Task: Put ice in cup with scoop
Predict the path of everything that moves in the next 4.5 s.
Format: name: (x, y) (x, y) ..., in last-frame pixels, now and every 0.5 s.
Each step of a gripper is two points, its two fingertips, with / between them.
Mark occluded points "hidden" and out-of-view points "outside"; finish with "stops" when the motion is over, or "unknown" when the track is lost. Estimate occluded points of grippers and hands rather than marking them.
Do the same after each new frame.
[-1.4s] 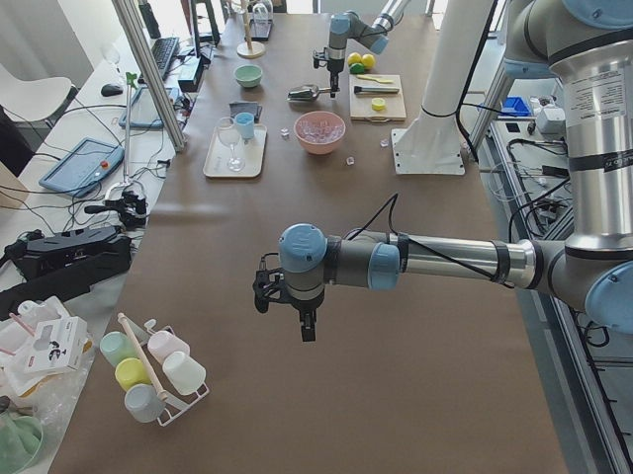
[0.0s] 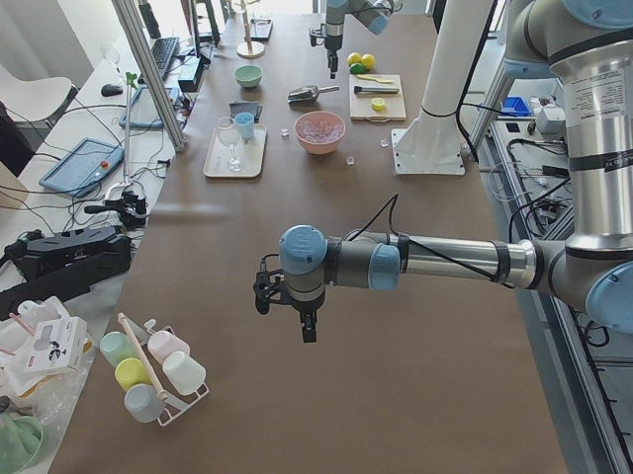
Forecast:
robot's left gripper: (310, 334)/(308, 299) (310, 336)/(309, 301) (311, 336)/(309, 301) (311, 332)/(310, 297) (312, 328)/(311, 294) (313, 322)/(312, 287) (313, 321)/(312, 286) (312, 329)/(311, 294) stops
robot's right gripper: (329, 80)/(326, 70) (323, 57)/(321, 47) (319, 30)/(317, 19) (323, 12)/(321, 3) (325, 11)/(325, 3) stops

